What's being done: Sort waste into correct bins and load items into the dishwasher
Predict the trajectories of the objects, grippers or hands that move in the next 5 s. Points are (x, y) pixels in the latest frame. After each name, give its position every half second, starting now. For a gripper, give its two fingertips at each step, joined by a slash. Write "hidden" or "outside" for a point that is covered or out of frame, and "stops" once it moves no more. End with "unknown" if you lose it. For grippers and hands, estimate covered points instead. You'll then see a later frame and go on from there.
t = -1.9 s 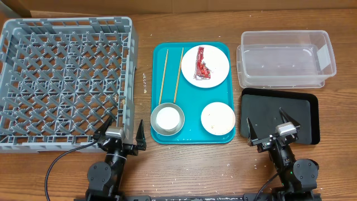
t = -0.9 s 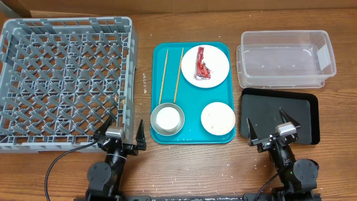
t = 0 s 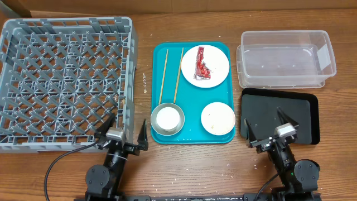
crumpled white napkin: (213, 63) (213, 63) (213, 63) (213, 63) hidden hidden hidden (247, 36) hidden (263, 60) (263, 60)
robot's left gripper: (116, 113)/(146, 120) (130, 114)/(157, 128) (121, 106)/(151, 114) (123, 92)/(154, 98) (128, 93)/(157, 96) (142, 98)/(167, 103) (122, 102)/(155, 128) (115, 116)/(150, 142) (117, 124)/(151, 148) (119, 136)/(151, 158) (119, 138)/(151, 159)
robot's right gripper: (245, 120)/(275, 108) (228, 141)/(250, 116) (233, 118)/(253, 99) (212, 71)/(227, 66) (200, 57)/(223, 54) (213, 59)/(217, 58) (216, 49)/(216, 49) (257, 38)/(267, 39) (198, 54)/(214, 50) (195, 69)/(210, 65) (204, 73)/(204, 73)

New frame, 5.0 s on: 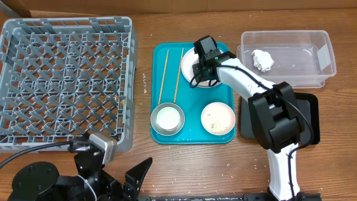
red wrapper: hidden (235, 31) (253, 66) stops
pale pink bowl: (218, 118) (218, 118) (218, 118) (218, 118) (221, 116) (235, 106) (248, 98) (255, 97) (262, 97) (244, 101) (219, 107)
rice grains: (217, 121) (217, 121) (217, 121) (217, 121) (220, 119) (237, 111) (252, 105) (258, 110) (263, 115) stops
robot's left gripper: (119, 138)/(151, 159) (119, 139)/(151, 160) (117, 137)/(150, 157) (116, 137)/(149, 156) (113, 137)/(147, 155) (112, 138)/(146, 156) (109, 137)/(143, 154) (108, 137)/(143, 153) (108, 138)/(143, 154) (108, 138)/(143, 154) (108, 134)/(143, 150)
robot's right gripper: (204, 73)/(204, 73) (232, 48)/(232, 48) (232, 56)/(249, 58) (204, 108)/(215, 107) (204, 121)/(205, 121) (209, 97)/(209, 97) (245, 87)/(245, 87) (265, 92)/(265, 92) (267, 92)/(267, 92) (267, 90)/(267, 90) (210, 105)/(210, 105)

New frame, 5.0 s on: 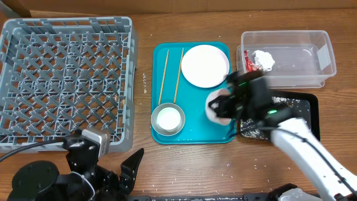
white cup: (168, 118) (168, 118) (168, 118) (168, 118) (170, 119) (175, 116) (180, 109) (179, 111) (181, 117) (169, 119) (99, 117)
robot's left gripper: (108, 134)/(143, 150) (116, 130)/(145, 129) (146, 117)/(162, 117) (153, 119)/(164, 118) (134, 111)/(157, 109) (100, 124)/(134, 117) (124, 107)/(143, 104) (162, 106)/(166, 113) (181, 115)/(180, 123) (176, 116)/(177, 122) (86, 115)/(97, 106)
robot's right gripper: (210, 105)/(210, 105) (203, 111)/(220, 109) (219, 95)/(239, 94) (216, 100)/(232, 100) (181, 116)/(194, 113) (183, 121)/(183, 121) (195, 95)/(195, 95) (187, 106)/(187, 106) (187, 108)/(187, 108) (190, 113)/(189, 94) (213, 93)/(232, 97)

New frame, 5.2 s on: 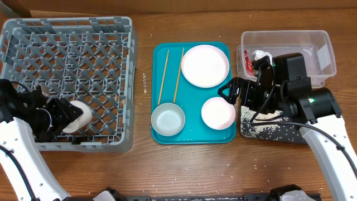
white cup: (76, 116) (73, 127) (73, 131) (73, 132) (73, 132) (73, 132) (73, 132) (73, 132) hidden (73, 132) (73, 132)
robot's left gripper: (68, 124)/(81, 112) (63, 139)/(80, 118) (62, 116)/(86, 96) (88, 115)/(125, 123) (87, 115)/(123, 123) (86, 116)/(123, 123) (87, 115)/(123, 123) (87, 115)/(123, 123) (90, 114)/(126, 122) (140, 77)/(170, 85) (158, 76)/(175, 78)
robot's right gripper: (219, 93)/(241, 99) (223, 95)/(246, 103) (208, 107)/(233, 105) (198, 111)/(222, 104) (199, 115)/(223, 109) (242, 96)/(275, 80) (254, 117)/(285, 110) (249, 117)/(279, 110) stops

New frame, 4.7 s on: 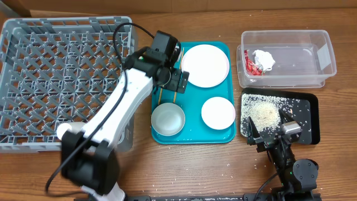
wooden chopstick: (163, 77) (167, 76) (152, 68) (130, 74) (121, 80) (119, 84) stops
wooden chopstick: (178, 75) (178, 75) (178, 75) (178, 75) (178, 75) (173, 74) (159, 70) (145, 68) (134, 73) (124, 79) (119, 81)
robot's left gripper: (156, 76)/(182, 82) (163, 82)/(169, 83) (156, 78)/(156, 78) (126, 74)/(126, 74) (113, 79)/(129, 79) (165, 65)/(176, 67) (176, 86)/(176, 86) (128, 69)/(128, 69) (110, 82)/(120, 82) (85, 72)/(121, 71) (61, 114)/(105, 112)

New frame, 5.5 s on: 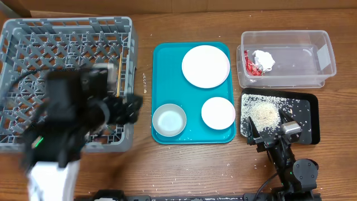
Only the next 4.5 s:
pale pink bowl: (218, 113) (218, 113) (215, 108) (124, 83) (76, 71) (92, 77) (107, 84) (115, 88) stops
robot's left gripper: (119, 96)/(144, 98) (183, 99)/(203, 104) (200, 104)/(200, 104) (92, 77)/(92, 77) (66, 71)/(66, 71) (85, 69)/(85, 69) (96, 75)/(105, 79) (136, 88)/(163, 85) (150, 114)/(165, 113) (158, 124)/(158, 124)

